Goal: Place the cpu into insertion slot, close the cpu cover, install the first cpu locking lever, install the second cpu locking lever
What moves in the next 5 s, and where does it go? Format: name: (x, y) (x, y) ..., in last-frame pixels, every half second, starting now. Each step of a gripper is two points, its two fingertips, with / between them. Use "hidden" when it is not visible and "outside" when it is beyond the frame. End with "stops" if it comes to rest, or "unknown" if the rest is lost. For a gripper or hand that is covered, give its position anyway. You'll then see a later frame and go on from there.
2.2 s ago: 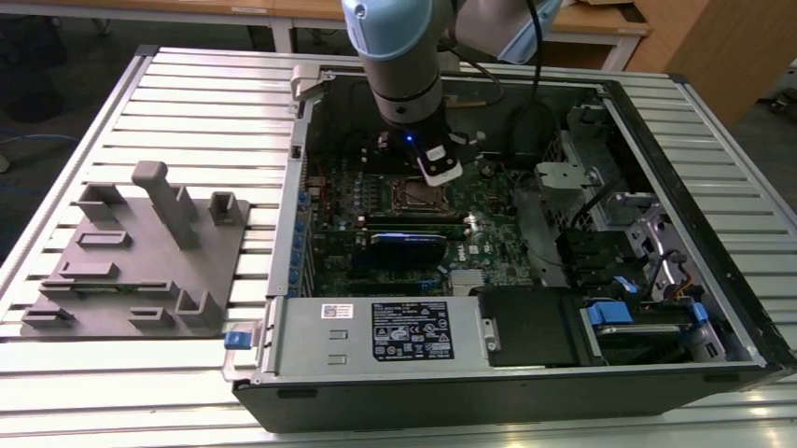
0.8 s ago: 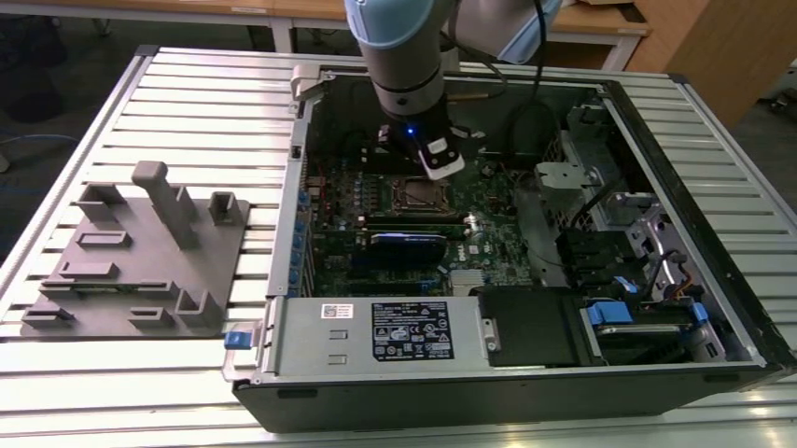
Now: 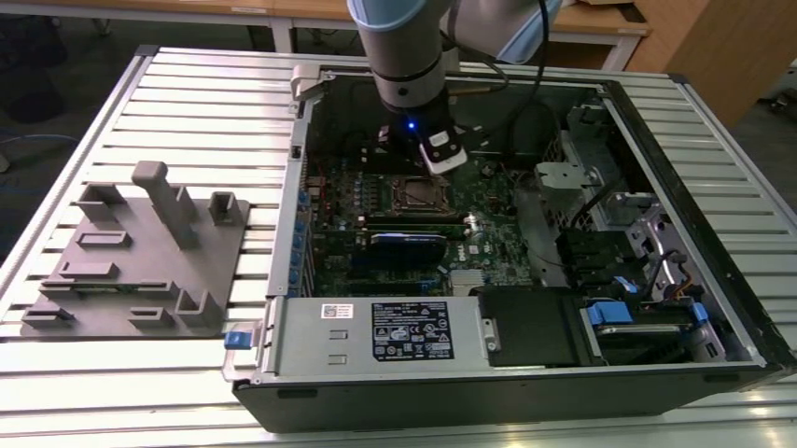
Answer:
gripper: (431, 175)/(431, 175) (431, 180)/(431, 180) (428, 180)/(428, 180) (420, 183)/(420, 183) (416, 184)/(416, 183) (417, 184)/(416, 184) (417, 186)/(417, 186) (418, 188)/(418, 188) stops

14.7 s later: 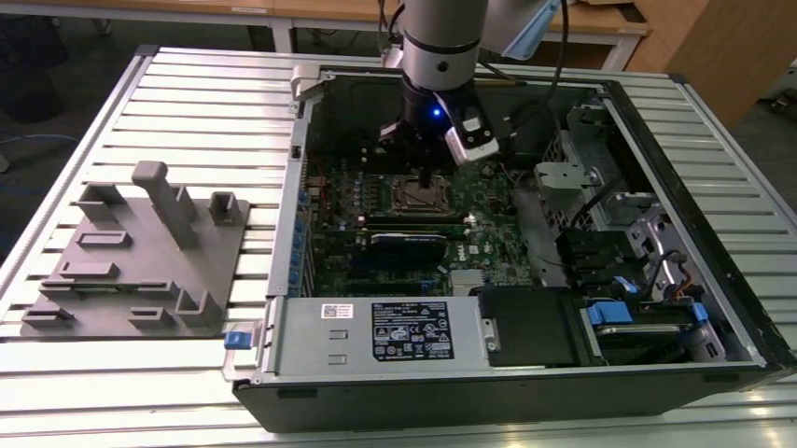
gripper: (425, 188)/(425, 188) (425, 190)/(425, 190) (425, 192)/(425, 192) (426, 195)/(426, 195) (426, 198)/(426, 198) (427, 202)/(427, 202) (427, 204)/(427, 204) (425, 205)/(425, 205) (421, 205)/(421, 205) stops

